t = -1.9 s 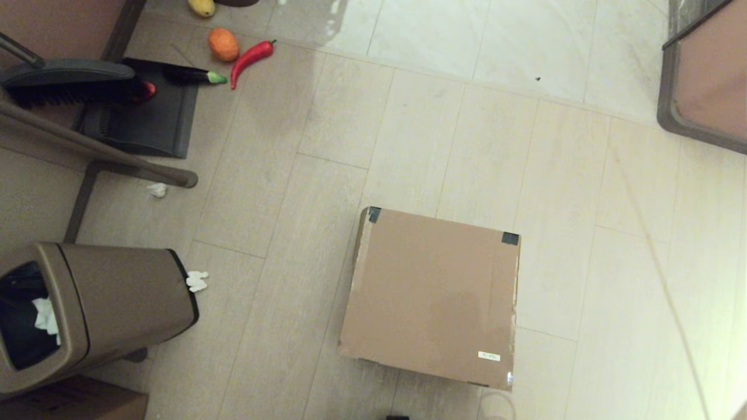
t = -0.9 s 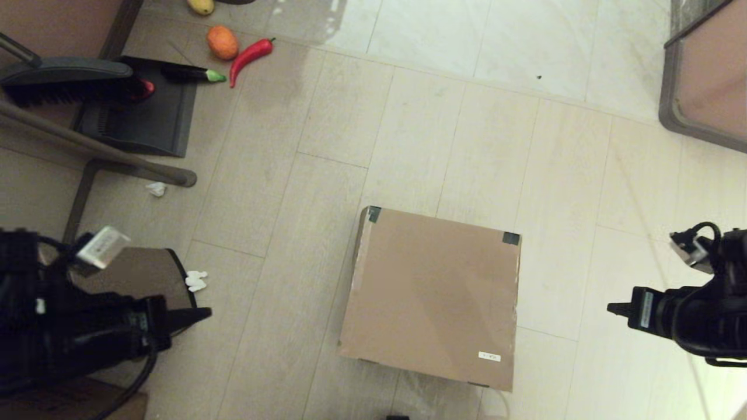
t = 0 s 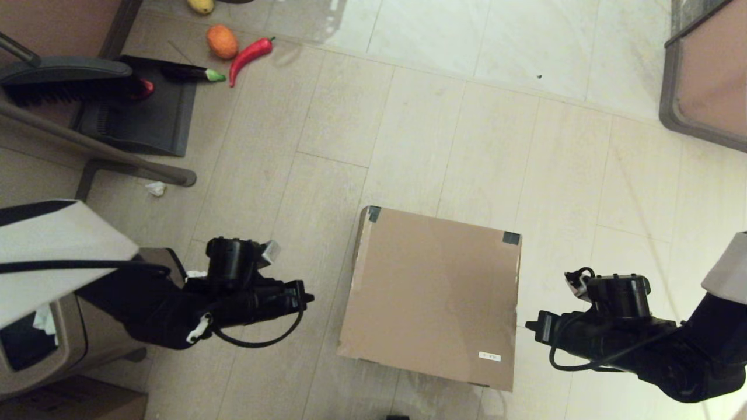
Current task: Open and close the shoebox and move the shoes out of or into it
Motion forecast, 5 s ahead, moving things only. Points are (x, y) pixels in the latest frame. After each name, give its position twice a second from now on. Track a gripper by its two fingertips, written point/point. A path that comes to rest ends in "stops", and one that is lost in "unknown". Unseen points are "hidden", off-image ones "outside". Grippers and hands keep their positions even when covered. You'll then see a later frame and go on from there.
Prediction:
robot's left gripper: (306, 304)/(308, 304) (323, 295)/(324, 295) (337, 294)/(338, 294) (347, 300)/(348, 300) (346, 301)/(348, 300) (341, 296)/(342, 296) (335, 297)/(336, 297) (330, 295)/(332, 295) (337, 299)/(338, 299) (342, 303)/(344, 303) (346, 303)/(347, 303)
robot's right gripper: (528, 322)/(529, 323) (515, 328)/(517, 328) (514, 338)/(515, 338) (504, 350)/(505, 351) (506, 355)/(507, 356) (519, 359)/(520, 360) (530, 361)/(531, 362) (541, 364)/(542, 365) (524, 356)/(525, 357) (506, 353)/(508, 354) (510, 354)/(511, 355)

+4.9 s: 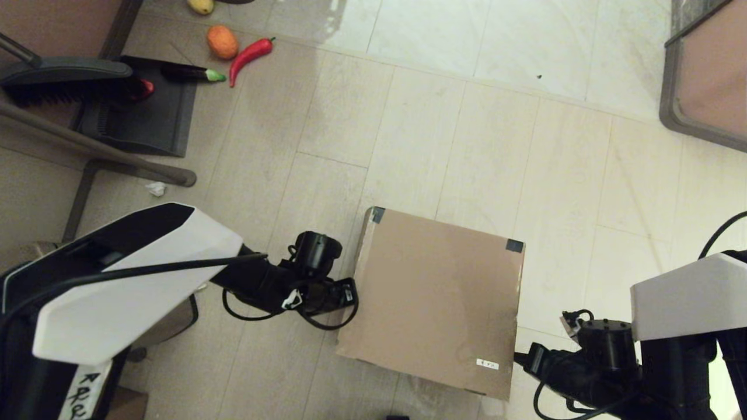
brown cardboard shoebox: (432, 302) (433, 302) (433, 300) (434, 300) (436, 302) (438, 304) (439, 306) (441, 304) (442, 302) (444, 292) (454, 265)
robot's left gripper: (344, 304)/(346, 303) (346, 303)/(347, 303) (346, 298)/(347, 298) (345, 290)/(346, 290) (344, 283)/(345, 283) (342, 276)/(343, 275) (341, 273)/(343, 272) (345, 256)/(346, 255) (338, 237)/(339, 236) (306, 212)/(307, 211) (298, 226)/(299, 225)
robot's right gripper: (509, 353)/(510, 354) (512, 352)/(513, 353) (514, 351)/(515, 351) (515, 350)/(516, 351) (518, 350)/(519, 352) (520, 358)/(520, 359) (520, 360)/(521, 362) (520, 356)/(520, 357) (520, 355)/(520, 356) (524, 338)/(524, 340) (545, 281)/(544, 283)

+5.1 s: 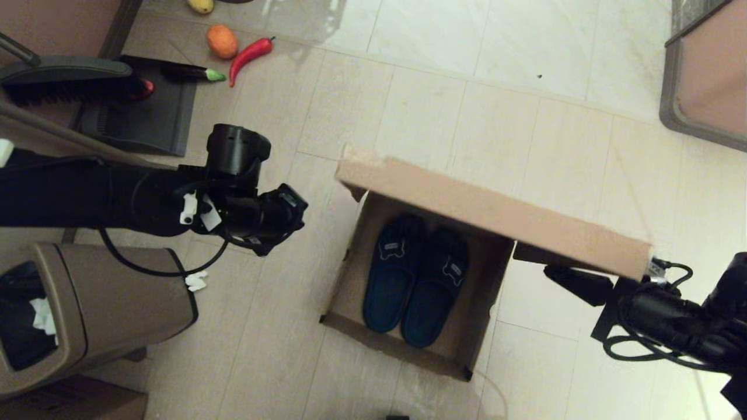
brown cardboard shoebox: (455, 261) (452, 204) (434, 233) stops
robot's left gripper: (298, 228)/(299, 227) (312, 244)/(314, 243) (370, 314)/(372, 314) (401, 321)/(411, 320) (398, 328)/(434, 328) (398, 313)/(439, 327) (393, 290)/(433, 306) (395, 279)/(434, 294) (393, 273)/(433, 286) (395, 270)/(435, 283) (407, 273)/(422, 278)
robot's right gripper: (549, 268)/(548, 270) (559, 208)/(558, 210) (556, 249)/(557, 251) (561, 253)/(562, 254) (560, 260)/(561, 261) (567, 259)/(568, 260) (572, 255)/(573, 256) (575, 256)/(576, 257) (576, 257)/(577, 258) (578, 257)/(580, 258) (581, 260)/(582, 261)

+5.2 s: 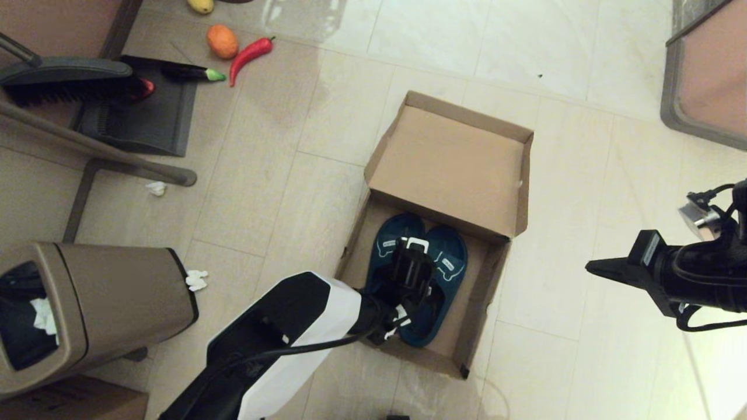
brown cardboard shoebox: (432, 231) (433, 220) (434, 217) (434, 217) (434, 217) (434, 217) (435, 217) (441, 219) (446, 222) stops
dark blue slipper: (392, 270) (393, 257) (397, 260) (372, 247) (282, 225) (252, 218) (273, 232) (274, 236) (275, 241) (275, 239) (274, 229)
dark blue slipper: (433, 286) (437, 272) (448, 277) (430, 264) (336, 232) (302, 223) (317, 236) (319, 240) (321, 243) (321, 240) (318, 228)
robot's left gripper: (412, 273)/(417, 275) (416, 258)/(420, 260) (426, 259)/(431, 260) (399, 241)/(405, 243) (304, 216)/(310, 217) (268, 210)/(274, 210) (294, 230)/(299, 230) (313, 238)/(318, 239) (311, 241)/(316, 241) (294, 228)/(299, 228) (292, 219)/(297, 219)
robot's right gripper: (587, 260)/(588, 262) (595, 257)/(596, 258) (601, 259)/(602, 260) (601, 261)/(602, 263) (604, 269)/(606, 271) (621, 278)/(622, 279) (637, 271)/(638, 273) (634, 278)/(635, 279) (632, 284)/(633, 286) stops

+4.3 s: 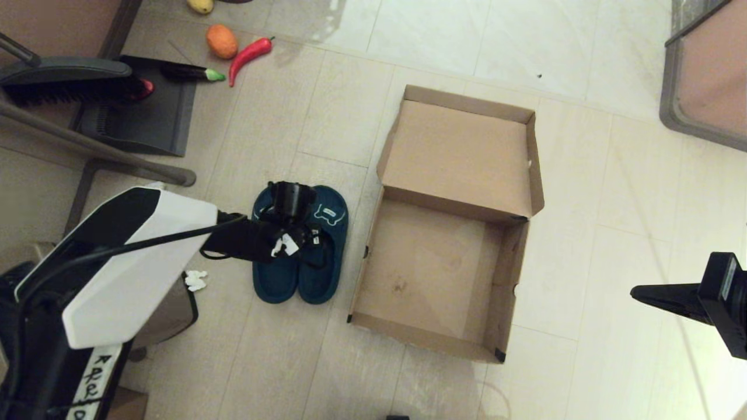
dark blue slipper: (275, 244) (275, 234) (278, 226) stops
dark blue slipper: (322, 245) (319, 233) (320, 224) stops
robot's left gripper: (299, 236)/(303, 236) (292, 220)/(297, 220) (292, 220)/(305, 220) (286, 222)/(317, 222) (277, 229)/(316, 230) (269, 245)/(312, 246) (274, 244)/(317, 242) (280, 237)/(321, 234) (276, 227)/(316, 223) (282, 222)/(320, 218) (293, 219)/(314, 217)
robot's right gripper: (632, 284)/(634, 285) (633, 285)/(634, 287) (633, 288)/(634, 290) (633, 288)/(635, 290) (633, 290)/(634, 292) (635, 296)/(636, 298) (641, 300)/(642, 301) (643, 302)/(645, 304) (643, 307)/(644, 309) (647, 308)/(648, 309) (647, 313)/(648, 314)

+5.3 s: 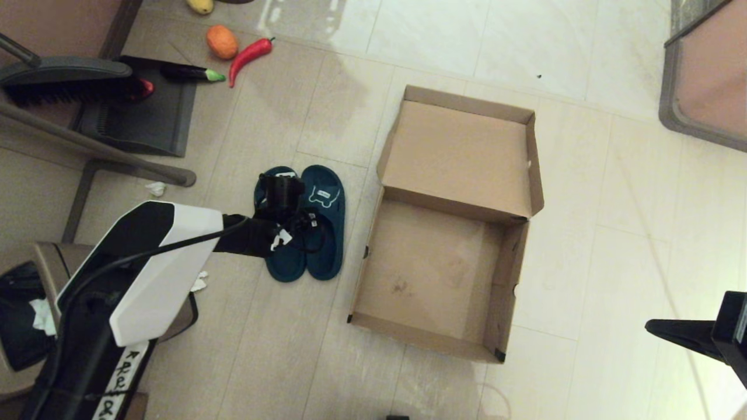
dark blue slipper: (281, 224) (280, 232) (275, 226) (320, 215) (378, 238) (417, 262) (422, 270) (414, 262) (410, 258) stops
dark blue slipper: (322, 222) (322, 230) (323, 226) (376, 217) (443, 244) (480, 273) (478, 282) (467, 277) (449, 275) (440, 273) (440, 273)
robot's left gripper: (301, 219)/(306, 219) (299, 225)/(305, 225) (292, 219)/(297, 219) (336, 197)/(343, 198) (409, 229)/(417, 229) (447, 256)/(454, 257) (451, 272)/(458, 273) (435, 261)/(449, 264) (423, 258)/(457, 265) (421, 265)/(461, 275) (412, 267)/(456, 278)
robot's right gripper: (648, 316)/(649, 318) (651, 318)/(652, 320) (650, 323)/(651, 325) (655, 330)/(656, 331) (666, 339)/(667, 341) (676, 338)/(677, 340) (679, 339)/(680, 341) (681, 349)/(682, 351) (682, 354)/(683, 355) (685, 363)/(687, 365) (686, 366)/(687, 368)

